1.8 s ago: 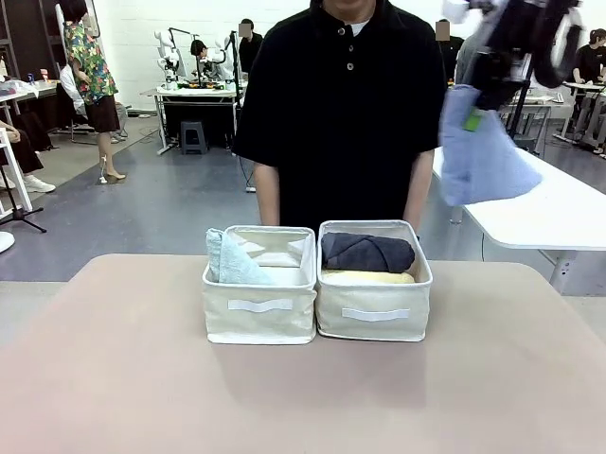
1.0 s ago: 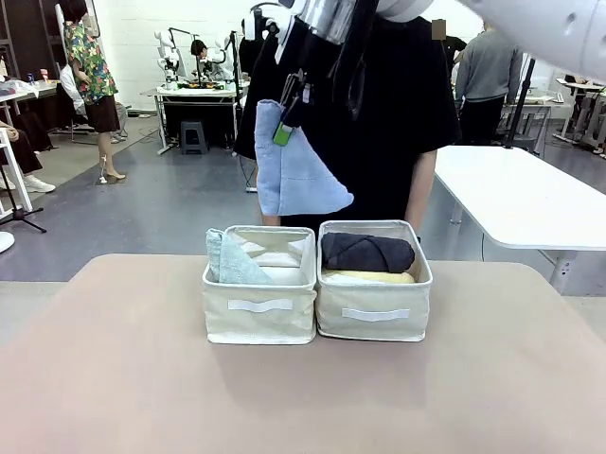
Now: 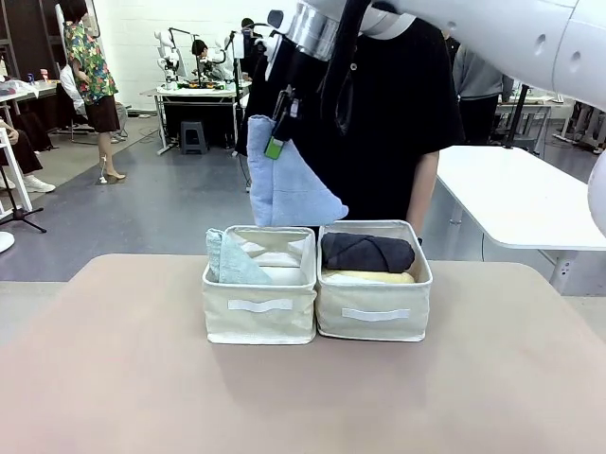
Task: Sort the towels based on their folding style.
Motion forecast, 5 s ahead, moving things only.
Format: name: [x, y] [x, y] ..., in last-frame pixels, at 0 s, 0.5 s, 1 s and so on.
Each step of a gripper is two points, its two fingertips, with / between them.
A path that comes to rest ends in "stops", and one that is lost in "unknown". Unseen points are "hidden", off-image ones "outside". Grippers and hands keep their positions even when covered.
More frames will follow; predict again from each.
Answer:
blue triangle-folded towel: [288, 183] [271, 189] [263, 204] [259, 214] [260, 218] [254, 219] [253, 235] [251, 250] [251, 258] [251, 261] [251, 264]
robot's right gripper: [271, 152]/[271, 155] [251, 153]/[249, 156] [247, 180]/[245, 184] [244, 184]/[242, 188] [245, 187]/[242, 191] [239, 188]/[235, 191] [238, 204]/[234, 207] [235, 224]/[231, 227] [234, 245]/[230, 248] [232, 249]/[229, 252] [234, 246]/[226, 254]

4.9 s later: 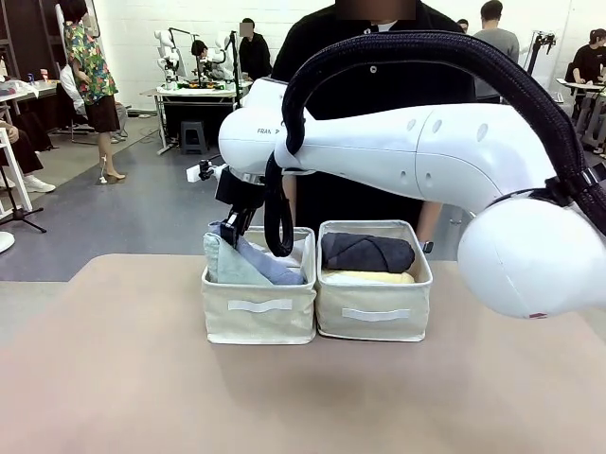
robot's right gripper: [234, 247]/[227, 254] [238, 240]/[223, 256] [239, 239]/[223, 256] [236, 233]/[220, 251] [207, 201]/[190, 220] [198, 184]/[182, 209] [293, 184]/[278, 220] [430, 223]/[410, 261] [423, 223]/[404, 262] [424, 219]/[405, 257] [568, 133]/[584, 168]

